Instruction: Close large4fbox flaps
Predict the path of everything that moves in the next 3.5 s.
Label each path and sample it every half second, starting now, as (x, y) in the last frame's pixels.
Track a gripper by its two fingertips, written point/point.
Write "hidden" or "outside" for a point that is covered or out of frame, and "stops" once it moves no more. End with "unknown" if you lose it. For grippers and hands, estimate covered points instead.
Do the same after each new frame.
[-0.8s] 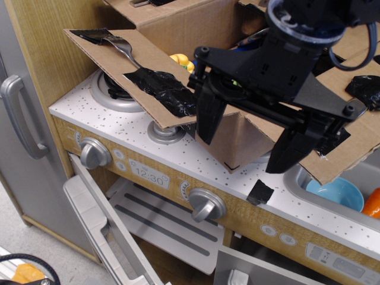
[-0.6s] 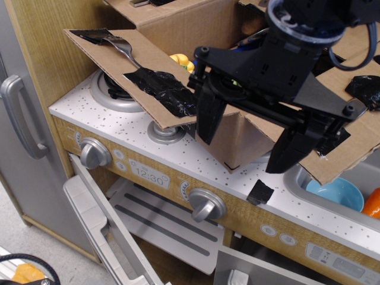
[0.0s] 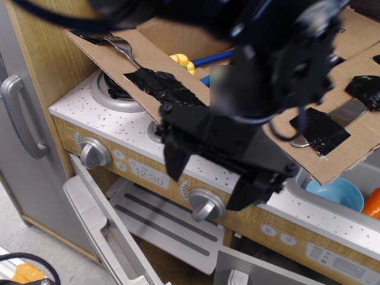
cardboard box flap with taped fork: (151, 76) hidden hidden (174, 48) (191, 42) (201, 50) (210, 57) (217, 63)
black robot gripper: (175, 180)/(230, 209) (145, 162)/(191, 194) (131, 126)/(170, 164) (146, 63)/(179, 109) (172, 28)/(202, 73) (192, 41)/(223, 79) (213, 53)/(245, 85) (230, 64)/(262, 90)

